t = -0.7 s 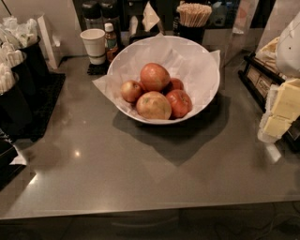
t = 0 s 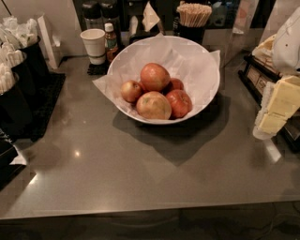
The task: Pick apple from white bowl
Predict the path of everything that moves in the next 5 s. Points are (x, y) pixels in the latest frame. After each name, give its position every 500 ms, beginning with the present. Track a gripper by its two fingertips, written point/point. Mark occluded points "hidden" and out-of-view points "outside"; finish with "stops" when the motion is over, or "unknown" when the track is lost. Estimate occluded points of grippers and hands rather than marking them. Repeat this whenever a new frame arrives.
robot gripper: (260, 135)/(255, 54) (244, 127)/(239, 48) (228, 119)/(223, 41) (211, 110)/(206, 32) (195, 97)/(192, 28) (185, 90)/(182, 30) (182, 92)/(180, 34) (177, 93)/(174, 39) (169, 90)/(165, 40) (165, 88)/(159, 41) (164, 91)/(158, 44)

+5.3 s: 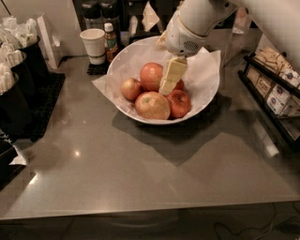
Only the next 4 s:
yellow-red apple: (153, 106) (152, 107) (152, 107) (152, 107) (152, 107) (151, 108) (149, 109) (155, 110) (162, 111)
robot gripper: (163, 92)/(158, 46) (162, 93)/(155, 47) (165, 90)/(153, 44) (164, 85)/(150, 39) (165, 90)/(152, 42) (165, 95)/(151, 49) (161, 97)/(149, 59) (158, 99)/(150, 66) (162, 99)/(154, 68)

